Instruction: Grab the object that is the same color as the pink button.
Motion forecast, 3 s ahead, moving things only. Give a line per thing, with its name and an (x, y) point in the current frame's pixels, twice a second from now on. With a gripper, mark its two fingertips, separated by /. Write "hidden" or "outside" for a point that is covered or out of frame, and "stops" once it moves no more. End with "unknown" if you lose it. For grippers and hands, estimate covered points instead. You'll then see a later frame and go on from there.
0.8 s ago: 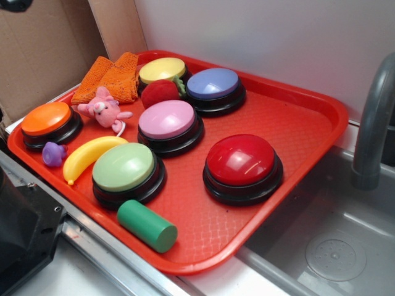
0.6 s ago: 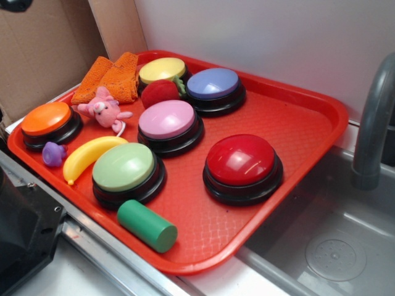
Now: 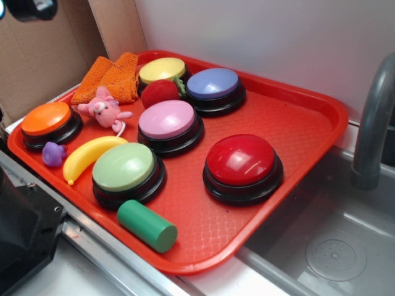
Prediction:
robot's right gripper: outside/(42, 20) (33, 57)/(84, 38) (69, 88)/(107, 62) (92, 113)/(124, 90) (98, 129)/(129, 106) (105, 130)/(125, 115) (95, 90)/(120, 79)

